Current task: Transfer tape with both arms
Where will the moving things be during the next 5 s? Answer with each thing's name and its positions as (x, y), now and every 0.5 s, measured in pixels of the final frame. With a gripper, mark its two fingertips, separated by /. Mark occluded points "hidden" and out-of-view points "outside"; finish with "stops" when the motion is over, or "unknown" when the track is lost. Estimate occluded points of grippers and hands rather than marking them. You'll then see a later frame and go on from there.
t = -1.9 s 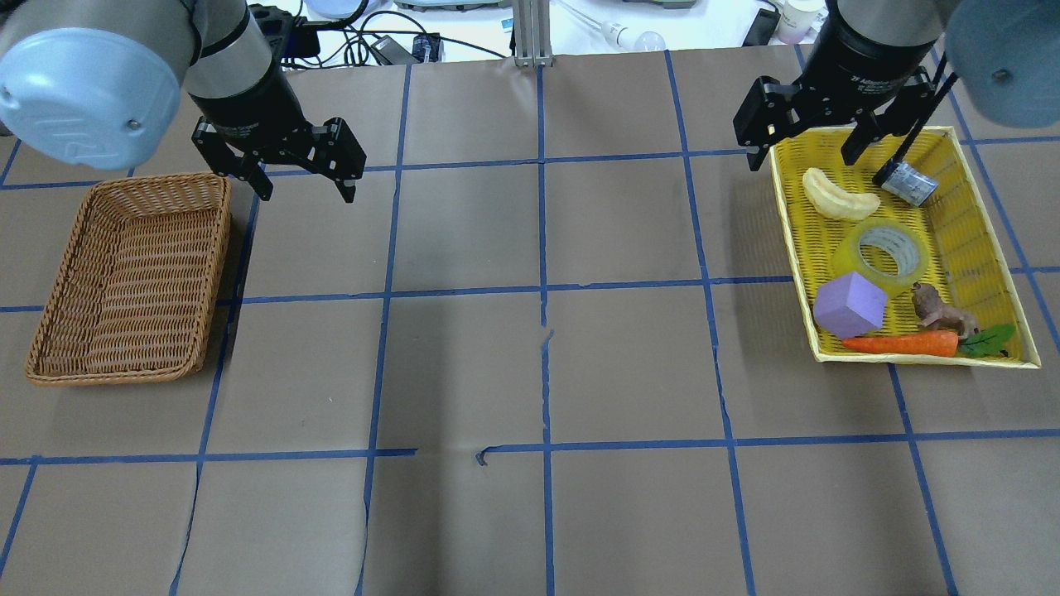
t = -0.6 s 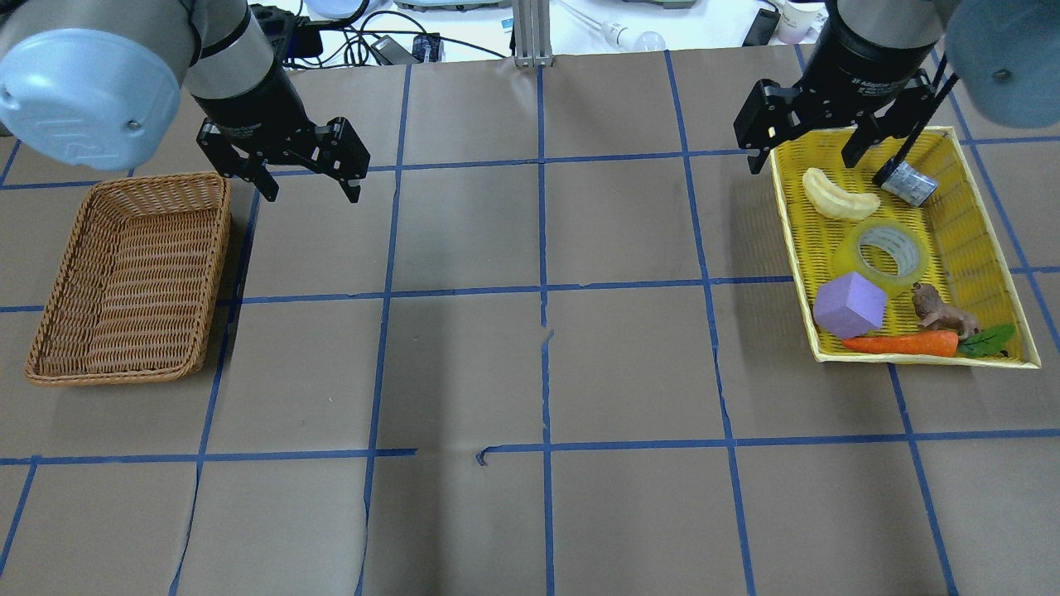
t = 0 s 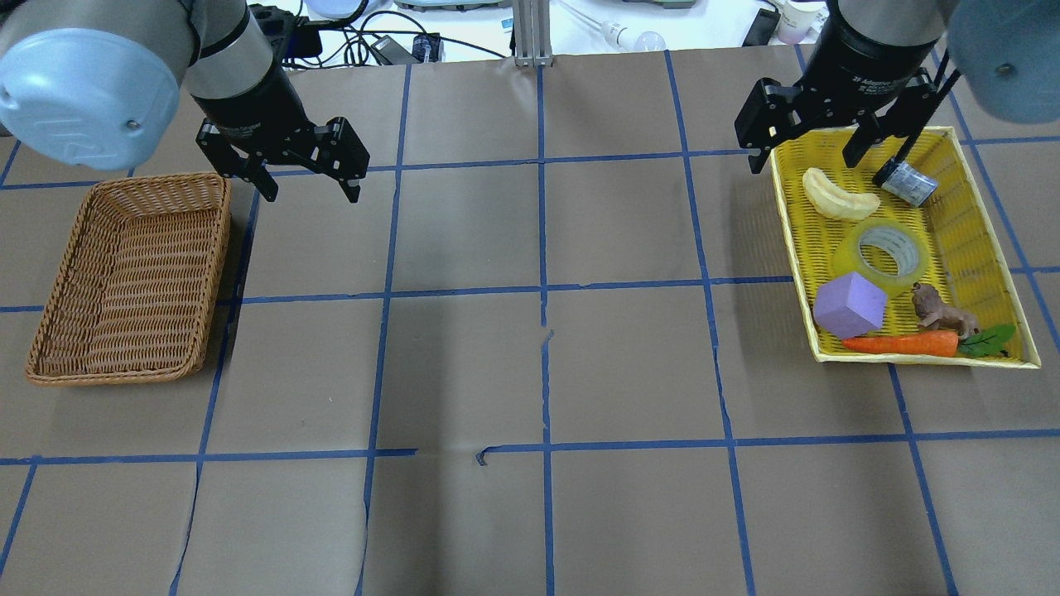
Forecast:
yellow tape roll: (881, 257) (881, 257) (881, 257) (881, 257) (881, 257) (881, 257) (851, 222) (821, 188) (791, 153) (644, 170) (550, 198)
robot's right gripper: (757, 166)/(844, 160) (759, 168)/(846, 163) (765, 155)/(851, 148) (849, 152)/(926, 146) (903, 215)/(962, 201) (890, 246)/(938, 229) (899, 252)/(916, 245) (923, 204)/(936, 199) (831, 143)/(845, 139) (665, 163)/(679, 161) (574, 196)/(586, 194)

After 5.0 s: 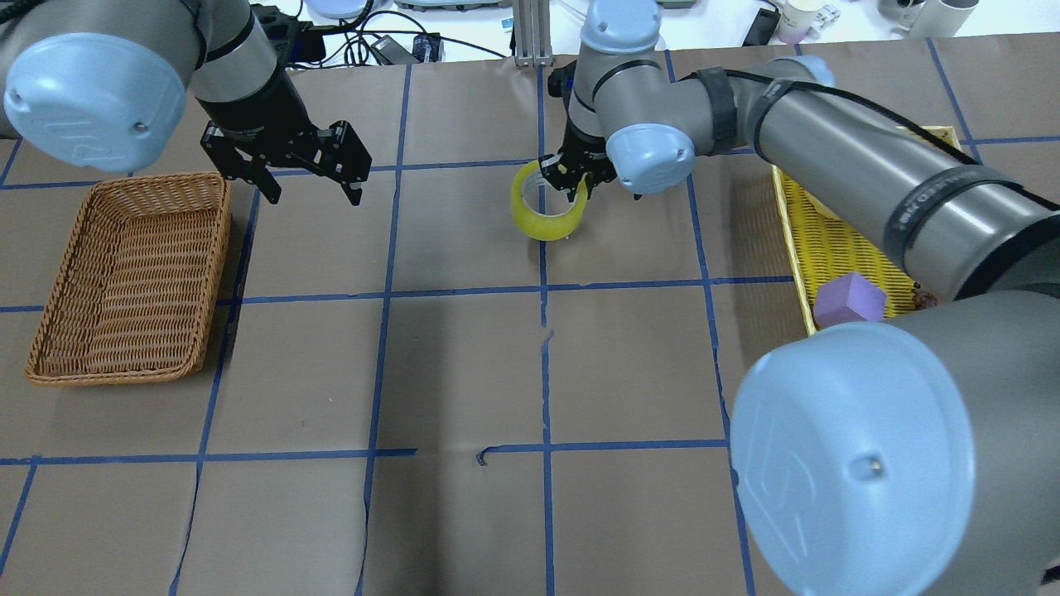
yellow tape roll: (548, 199) (532, 222) (533, 222) (533, 222) (533, 222) (533, 222) (533, 222) (529, 221) (521, 220) (421, 169) (282, 157)
robot's left gripper: (281, 198)/(355, 198) (282, 202)/(356, 202) (289, 191)/(362, 190) (333, 167)/(402, 159) (414, 182)/(477, 173) (458, 200)/(515, 193) (472, 208)/(525, 202) (485, 221)/(524, 217) (490, 224)/(503, 224) (393, 175)/(406, 173) (255, 165)/(269, 163)
robot's right gripper: (573, 197)/(585, 195) (559, 215)/(573, 212) (553, 184)/(608, 170) (645, 153)/(720, 142) (736, 177)/(822, 171) (742, 178)/(829, 172) stops

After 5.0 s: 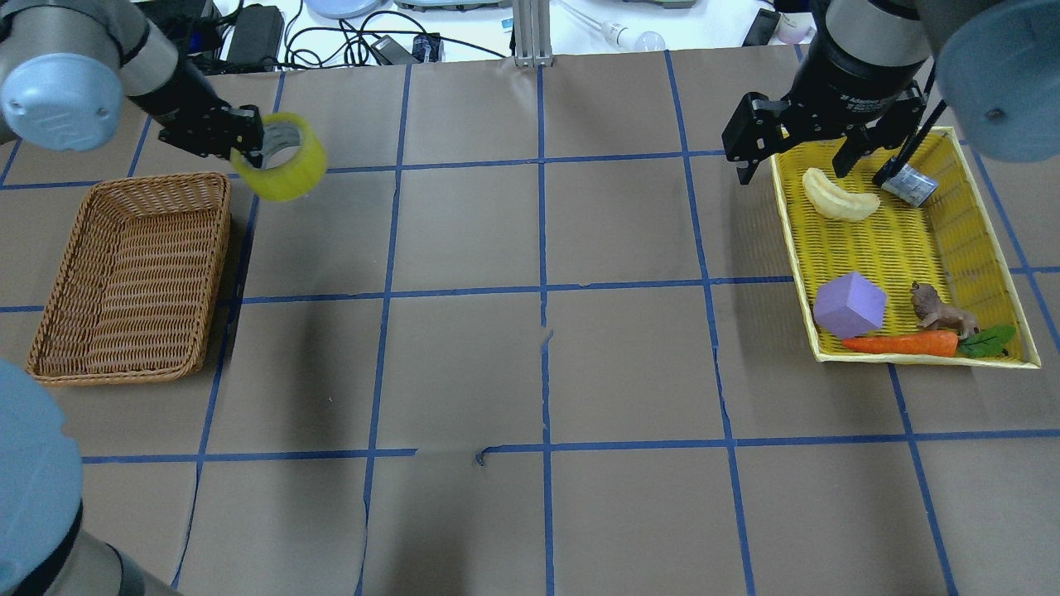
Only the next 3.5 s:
yellow tape roll: (280, 157) (160, 222) (123, 270) (147, 303) stops
robot's left gripper: (253, 165)/(267, 163) (121, 232)/(134, 232) (105, 291)/(117, 290) (95, 284)/(127, 285) (88, 197)/(149, 199) (215, 177)/(279, 173) (291, 191)/(363, 188) (269, 195)/(346, 196)

